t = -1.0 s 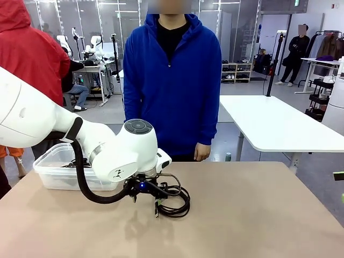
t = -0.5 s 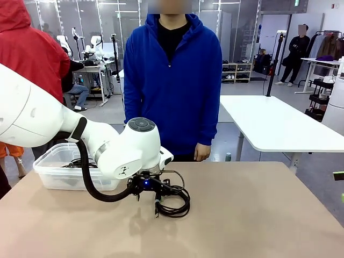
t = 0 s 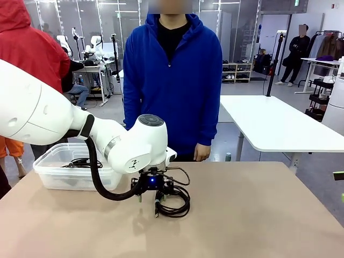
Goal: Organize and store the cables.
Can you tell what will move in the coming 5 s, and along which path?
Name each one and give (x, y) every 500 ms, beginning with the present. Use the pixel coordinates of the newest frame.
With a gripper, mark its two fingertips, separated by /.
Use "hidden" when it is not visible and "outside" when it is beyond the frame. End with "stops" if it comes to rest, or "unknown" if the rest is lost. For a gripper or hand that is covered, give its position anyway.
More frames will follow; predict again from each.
coiled black cable: (173, 202) (173, 202) (173, 202) (171, 202) (171, 200) (172, 190) (172, 177) (158, 163) (123, 149) (101, 146) (99, 152)
robot's left gripper: (164, 198)/(141, 198) (165, 197)/(143, 198) (163, 200)/(145, 202) (160, 201)/(149, 203) (157, 202)/(153, 203) (160, 176)/(156, 176) (160, 166)/(157, 166) (152, 161)/(148, 161) (112, 143)/(109, 142) (88, 139)/(85, 139) (89, 152)/(86, 152)

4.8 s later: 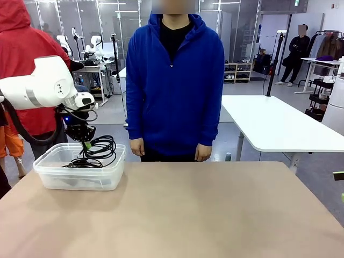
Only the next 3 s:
coiled black cable: (99, 150) (99, 155) (99, 159) (99, 163) stops
robot's left gripper: (89, 146)/(86, 146) (92, 154)/(84, 154) (96, 153)/(79, 153) stops

